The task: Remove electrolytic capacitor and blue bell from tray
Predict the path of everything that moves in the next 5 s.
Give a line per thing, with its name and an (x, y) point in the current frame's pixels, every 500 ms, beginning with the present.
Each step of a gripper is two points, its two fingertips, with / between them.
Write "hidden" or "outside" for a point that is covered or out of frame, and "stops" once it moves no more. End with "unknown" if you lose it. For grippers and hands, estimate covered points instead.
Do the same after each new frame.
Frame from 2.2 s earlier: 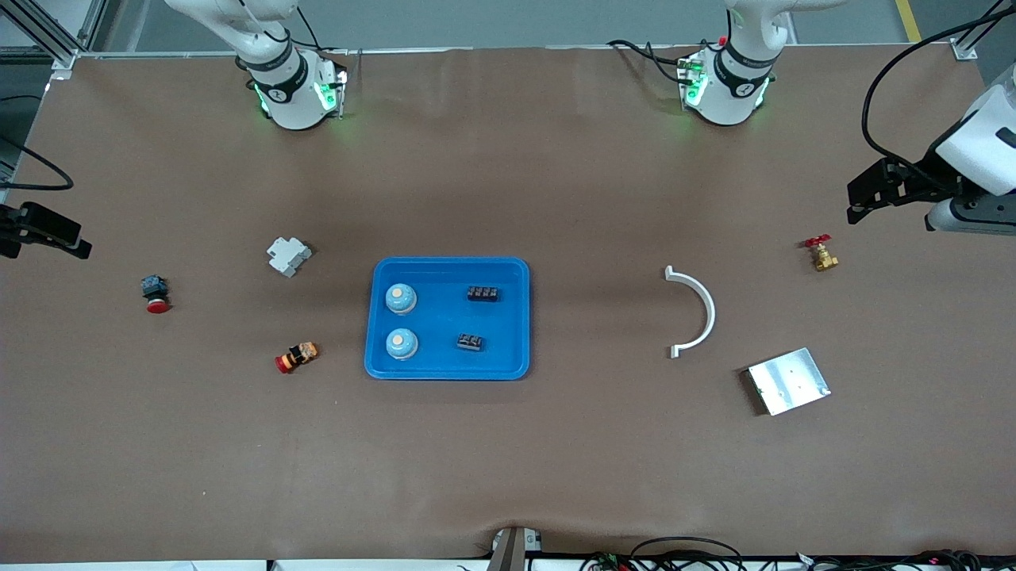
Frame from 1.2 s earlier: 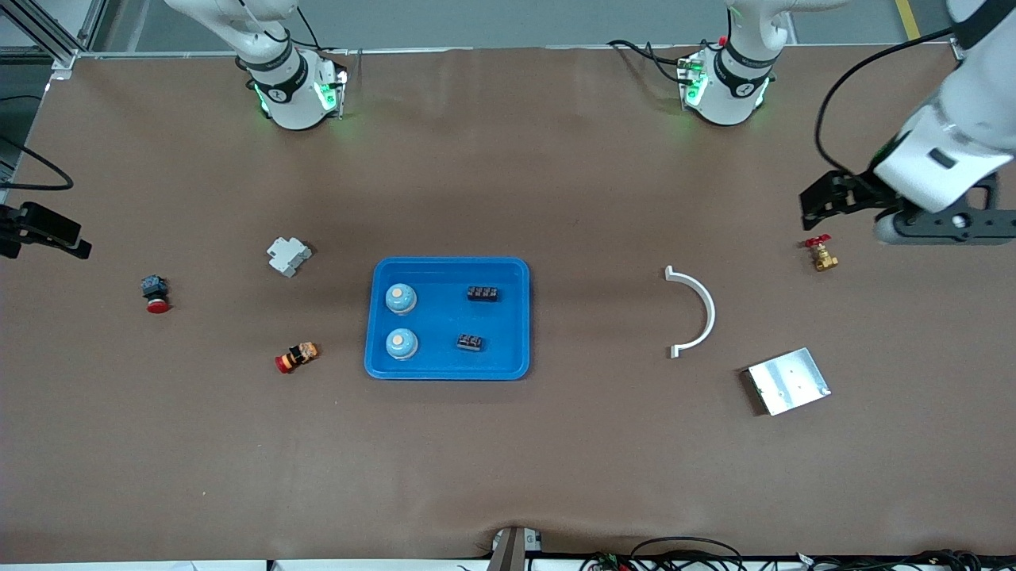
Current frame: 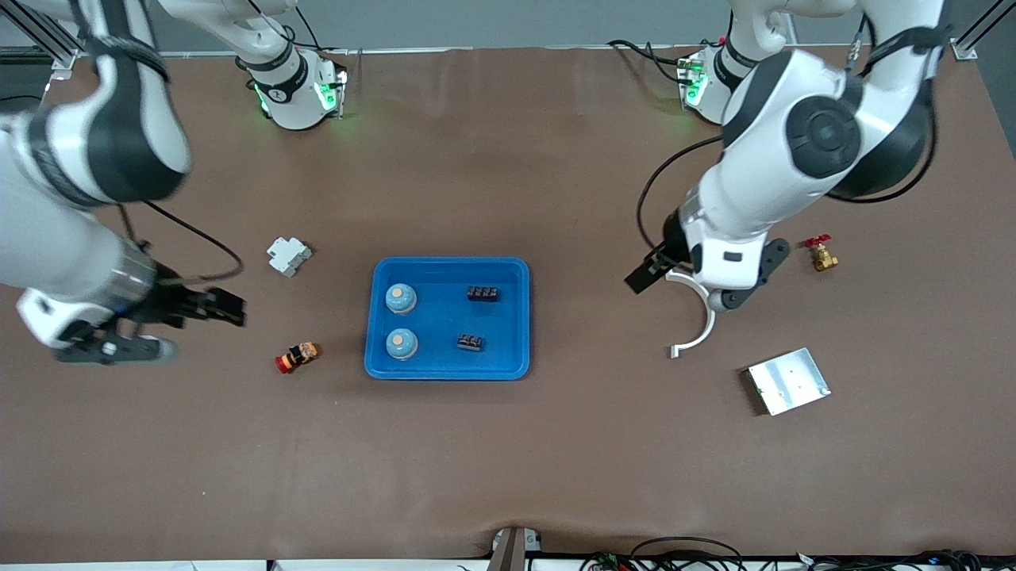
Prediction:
blue bell: (402, 343) (402, 343) (402, 343) (402, 343) (402, 343) (402, 343) (402, 344) (384, 348) (330, 349) (231, 331) (180, 307)
robot's left gripper: (633, 283)/(670, 248) (586, 311)/(608, 266) (541, 313)/(554, 267) (512, 318)/(518, 274) (502, 328)/(506, 286) (486, 327)/(491, 288) (477, 313)/(485, 275) (477, 310)/(486, 275) (484, 303)/(489, 286) (490, 301)/(498, 289) (506, 293)/(520, 285)
robot's right gripper: (184, 322)/(240, 320) (313, 359)/(357, 374) (354, 351)/(393, 369) (373, 342)/(408, 362) (383, 336)/(418, 355) (385, 334)/(420, 354) (392, 337)/(417, 352) (386, 345)/(410, 358) (318, 346)/(347, 353) (209, 332)/(238, 329) (159, 309)/(186, 302)

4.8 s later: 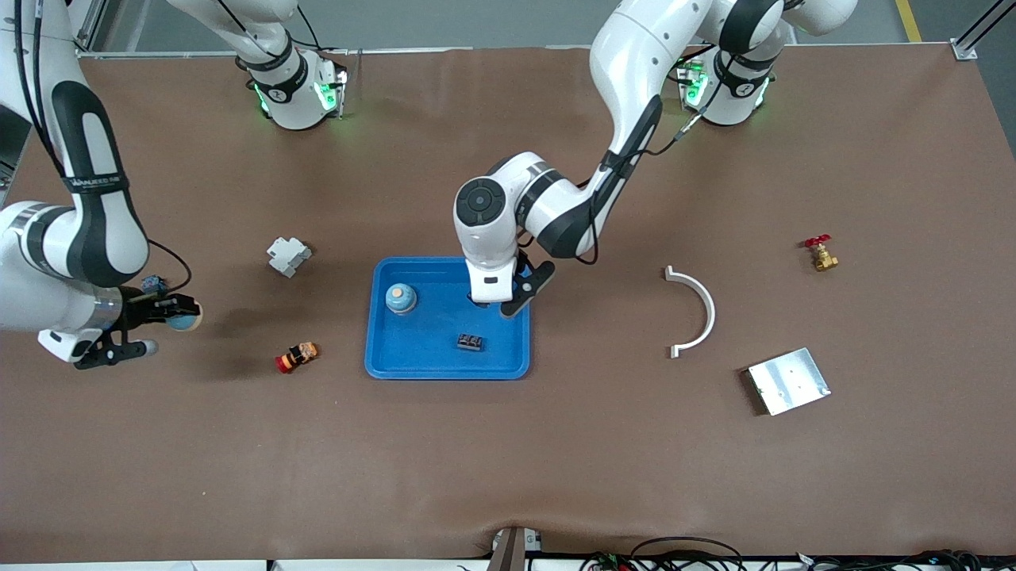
blue bell: (184, 314) (175, 298) (186, 301) (192, 296) (198, 290) stops
robot's left gripper: (495, 299)/(506, 288) (532, 286)/(547, 282) (599, 293)/(615, 294) (652, 316)/(667, 319) (662, 320)/(677, 323) (664, 319)/(679, 321) (662, 319)/(692, 322) (651, 325)/(693, 320) (611, 333)/(645, 308) (574, 356)/(595, 319) (545, 372)/(556, 330)
robot's right gripper: (169, 317)/(196, 310) (160, 301)/(186, 294) (171, 304)/(197, 297) (167, 311)/(206, 300) (215, 325)/(257, 318) (320, 311)/(362, 323) (364, 301)/(398, 323) (382, 292)/(414, 316) stops

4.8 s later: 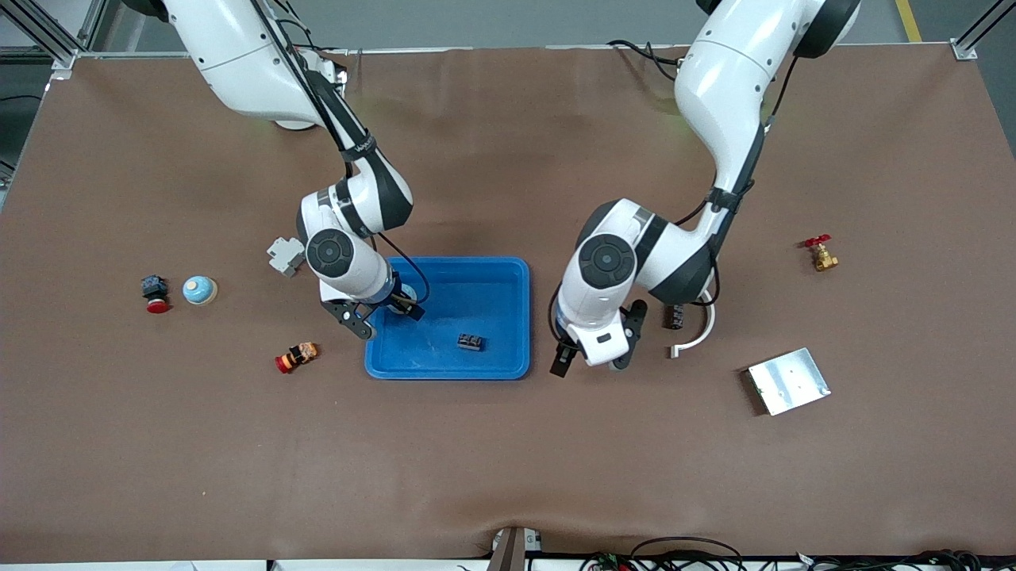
blue bell: (400, 298) (399, 303) (373, 313) (295, 326) (244, 335) (249, 337) (253, 336) stops
robot's left gripper: (558, 367)/(573, 326) (532, 378)/(539, 335) (495, 379)/(500, 338) (473, 364)/(481, 326) (472, 360)/(481, 322) (467, 355)/(476, 319) (467, 356)/(477, 320) (465, 354)/(476, 319) (466, 350)/(473, 329) stops
robot's right gripper: (386, 288)/(415, 311) (390, 294)/(410, 310) (374, 307)/(397, 321) (263, 329)/(291, 332) (228, 337)/(256, 337) (232, 340)/(261, 341) (194, 342)/(237, 345) (108, 316)/(160, 319) (33, 281)/(96, 284) (33, 264)/(96, 266) (34, 260)/(98, 262)

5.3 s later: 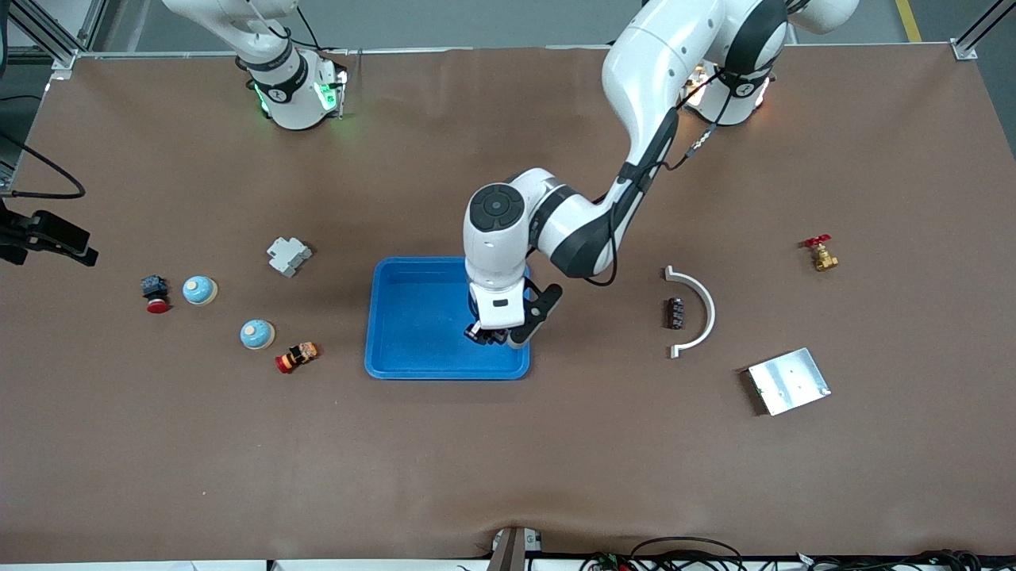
robot's left gripper: (488, 341)/(499, 329) (523, 317)/(536, 309) (576, 300)/(591, 295) (615, 298)/(631, 294) (663, 289)/(680, 288) (709, 298)/(726, 300) (736, 308)/(753, 311) (729, 313)/(745, 316) (729, 313)/(744, 316) (732, 312)/(747, 315) (724, 315)/(761, 322)

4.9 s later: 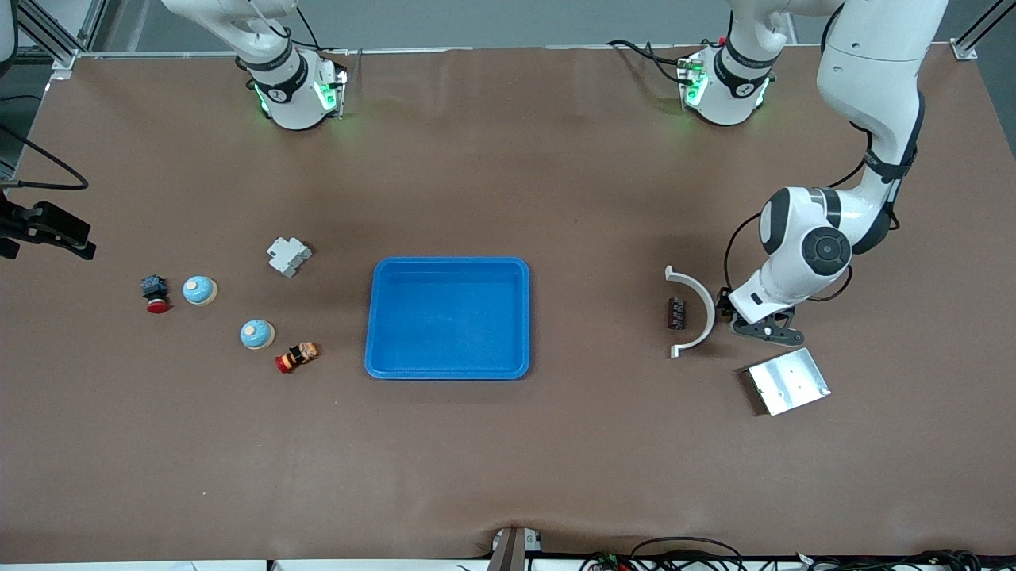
robot's left gripper: (726, 312)/(754, 318) (734, 323)/(779, 331) (744, 324)/(793, 329) (766, 310)/(818, 312) (787, 279)/(842, 276) (787, 265)/(845, 262) (797, 255)/(859, 258) (813, 238)/(877, 242) (825, 210)/(894, 214) (828, 201)/(897, 206) (830, 196)/(900, 201)

